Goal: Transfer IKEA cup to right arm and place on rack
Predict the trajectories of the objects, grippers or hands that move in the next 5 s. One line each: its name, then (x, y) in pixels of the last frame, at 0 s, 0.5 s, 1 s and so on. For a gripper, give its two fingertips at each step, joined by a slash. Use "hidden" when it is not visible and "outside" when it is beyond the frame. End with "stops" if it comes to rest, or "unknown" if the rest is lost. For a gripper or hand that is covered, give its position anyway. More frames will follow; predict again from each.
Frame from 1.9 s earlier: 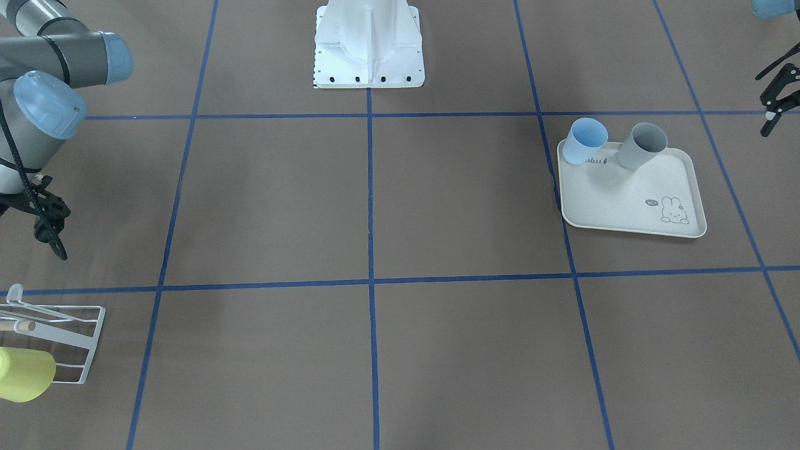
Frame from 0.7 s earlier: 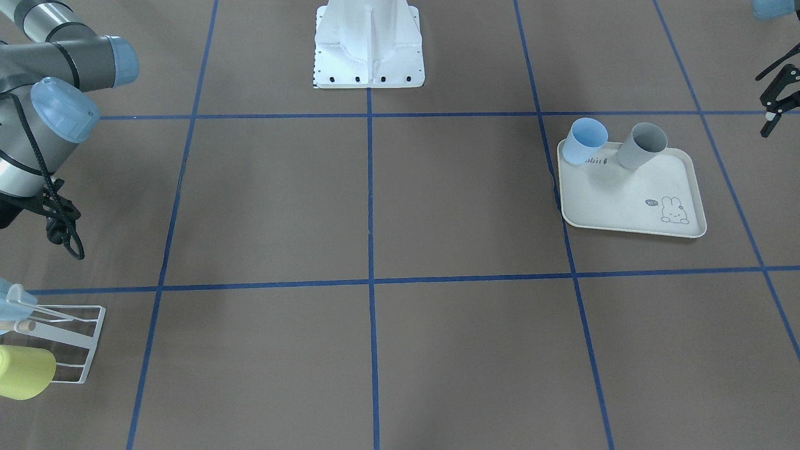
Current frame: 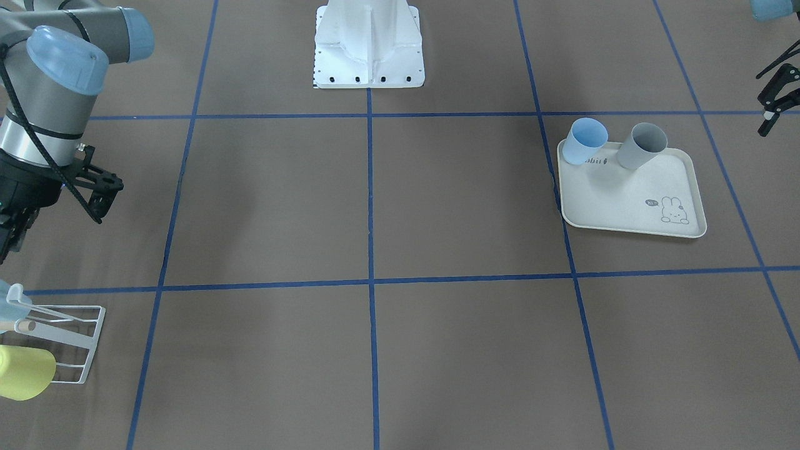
robot's left gripper: outside/(764, 135) (782, 151)/(729, 136) (726, 159)/(682, 144) (694, 157)/(654, 143) (679, 155)/(651, 146) (672, 147)/(665, 144) (671, 141)/(671, 141) (676, 143)/(661, 137) (676, 152)/(657, 144) (667, 153)/(660, 150) (662, 147)/(661, 147)
robot's right gripper: (6, 252)/outside (125, 214)/(76, 242) (200, 171)/(146, 201) (215, 162)/(163, 193) (216, 163)/(165, 193) stops

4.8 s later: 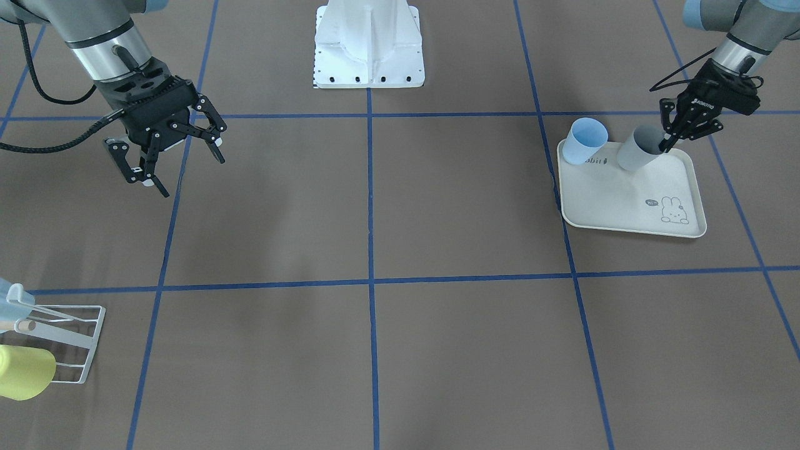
grey cup: (641, 148) (629, 133) (616, 119) (565, 103) (495, 85) (441, 73) (417, 71) (411, 76) (405, 82) (401, 85) (400, 87)
robot's left gripper: (663, 150)/(662, 150) (670, 142)/(669, 142) (660, 124)/(660, 123) (587, 102)/(586, 101) (507, 88)/(507, 87) (471, 84)/(470, 84) (445, 86)/(444, 85) (437, 95)/(437, 94) (430, 93)/(430, 92) stops
robot's right gripper: (219, 162)/(169, 193) (229, 163)/(180, 195) (284, 162)/(246, 200) (337, 132)/(310, 172) (384, 100)/(365, 140) (392, 87)/(377, 127) (397, 83)/(381, 123) (399, 80)/(384, 121) (400, 80)/(384, 121) stops

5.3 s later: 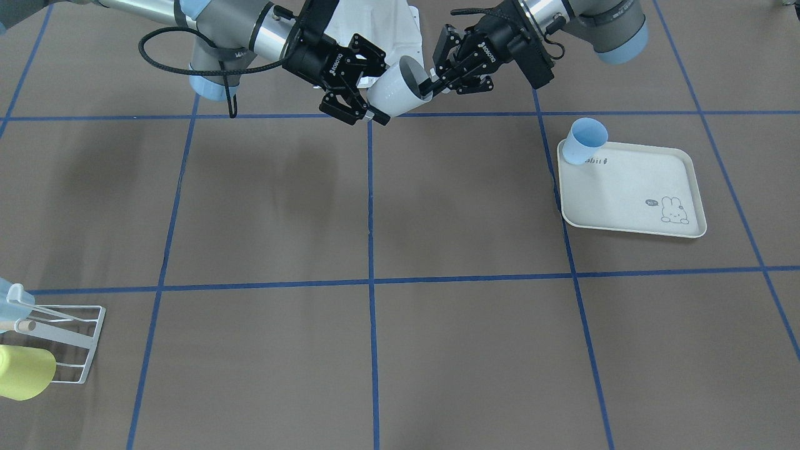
grey cup: (399, 87) (392, 105) (386, 122) (291, 156) (156, 197) (49, 226) (0, 237) (1, 254) (2, 272) (4, 284) (14, 288)
robot's left gripper: (425, 94)/(423, 91) (446, 105)/(420, 77) (510, 136)/(474, 105) (670, 160)/(624, 133) (758, 156)/(705, 131) stops
robot's right gripper: (401, 87)/(388, 119) (399, 92)/(387, 121) (391, 110)/(377, 138) (335, 159)/(313, 184) (174, 197)/(147, 221) outside outside outside outside outside outside

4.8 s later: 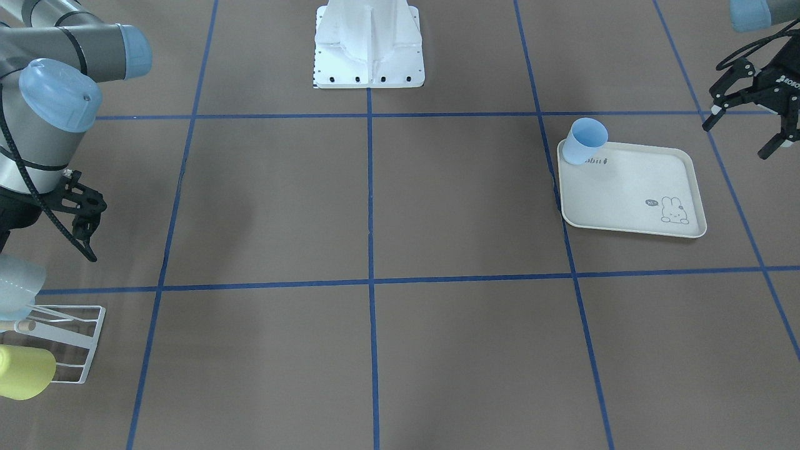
grey cup: (8, 285) (22, 291) (36, 298) stops
blue cup: (584, 141) (584, 141) (584, 141) (584, 141) (584, 141) (584, 141) (583, 141) (582, 142) (580, 142) (575, 131) (569, 119)
robot's left gripper: (759, 156)/(707, 130) (759, 156)/(707, 130) (758, 156)/(706, 130) (758, 155)/(707, 130) (753, 149)/(704, 127) (690, 155)/(647, 137) (639, 148)/(601, 135) (619, 146)/(585, 136) (603, 147)/(596, 145) (605, 145)/(604, 145) (597, 127)/(596, 127)
robot's right gripper: outside outside outside (17, 261)/(7, 302) (98, 243)/(72, 278) (207, 200)/(161, 230) (301, 156)/(254, 187) (318, 141)/(274, 175) (316, 142)/(273, 177) (319, 144)/(277, 178) (347, 134)/(312, 171)

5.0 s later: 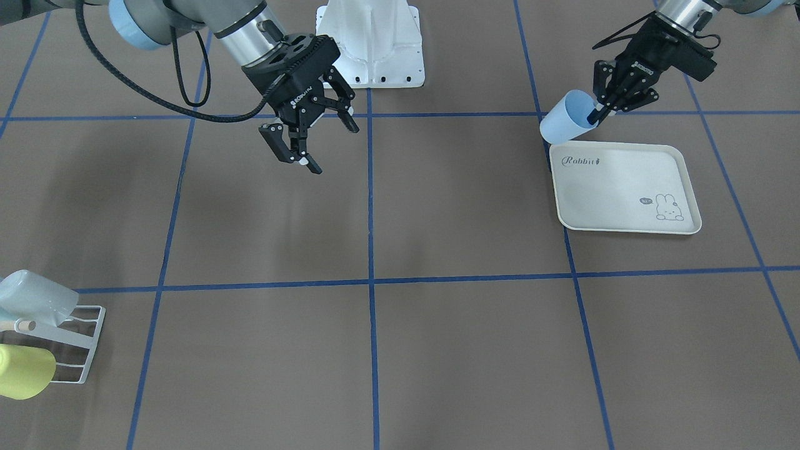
blue cup: (569, 117) (491, 77) (454, 79) (428, 88) (417, 96) (411, 101) (409, 104) (404, 108) (351, 134) (298, 159) (227, 182)
robot's left gripper: (592, 124)/(591, 123) (515, 90)/(514, 89) (477, 91)/(476, 90) (452, 102)/(451, 101) (439, 108)/(438, 107) (434, 115)/(433, 115) (433, 118)/(432, 117) (440, 122)/(430, 114) (503, 150)/(466, 126) (637, 164)/(590, 144) (768, 161)/(712, 141)
robot's right gripper: (352, 133)/(318, 170) (390, 125)/(369, 166) (401, 109)/(387, 149) (406, 98)/(394, 138) (407, 96)/(395, 136) (407, 95)/(396, 134) (408, 97)/(398, 133) (407, 104)/(399, 132) (400, 122)/(390, 150) (358, 159)/(339, 185) (215, 172)/(190, 193)

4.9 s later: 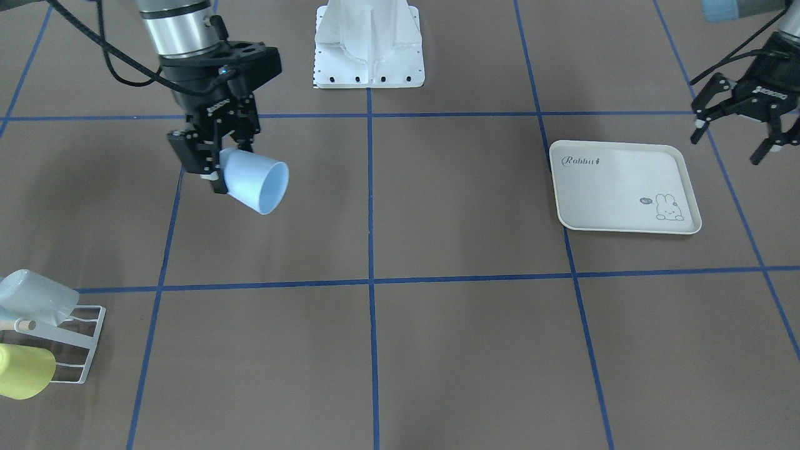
blue cup: (255, 180) (108, 190) (0, 198) hidden hidden hidden hidden hidden hidden hidden hidden
robot's left gripper: (751, 162)/(695, 143) (790, 158)/(732, 137) stops
robot's right gripper: (250, 169)/(225, 191) (54, 178)/(30, 199) outside outside outside outside outside outside outside outside outside

